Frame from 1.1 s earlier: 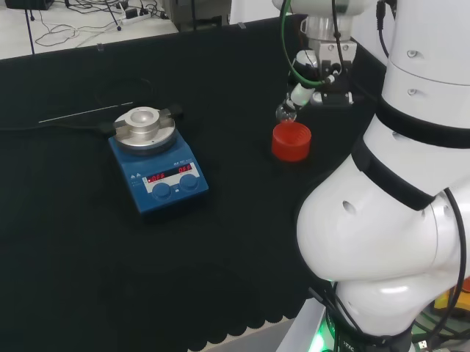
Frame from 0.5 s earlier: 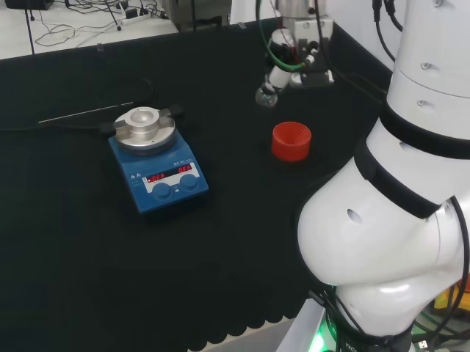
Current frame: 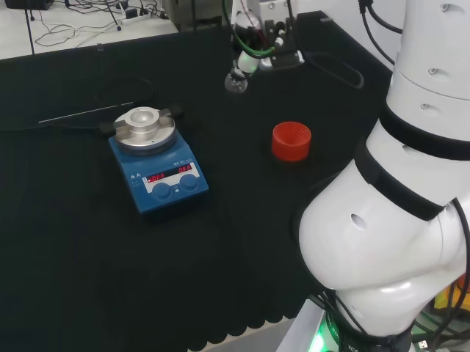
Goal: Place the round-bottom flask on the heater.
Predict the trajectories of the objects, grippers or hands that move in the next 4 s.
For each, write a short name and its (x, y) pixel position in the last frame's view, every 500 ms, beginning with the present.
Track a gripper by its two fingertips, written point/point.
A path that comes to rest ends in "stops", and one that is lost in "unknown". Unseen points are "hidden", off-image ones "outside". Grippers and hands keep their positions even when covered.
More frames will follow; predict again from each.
round-bottom glass flask: (242, 73) (206, 70) (180, 79) (168, 85) (156, 90) (144, 96) (144, 98) stops
robot gripper: (247, 67)/(250, 58) (210, 62)/(213, 53) (184, 71)/(186, 62) (171, 76)/(174, 66) (159, 81)/(161, 71) (147, 87)/(149, 76) (146, 88)/(148, 78) stops

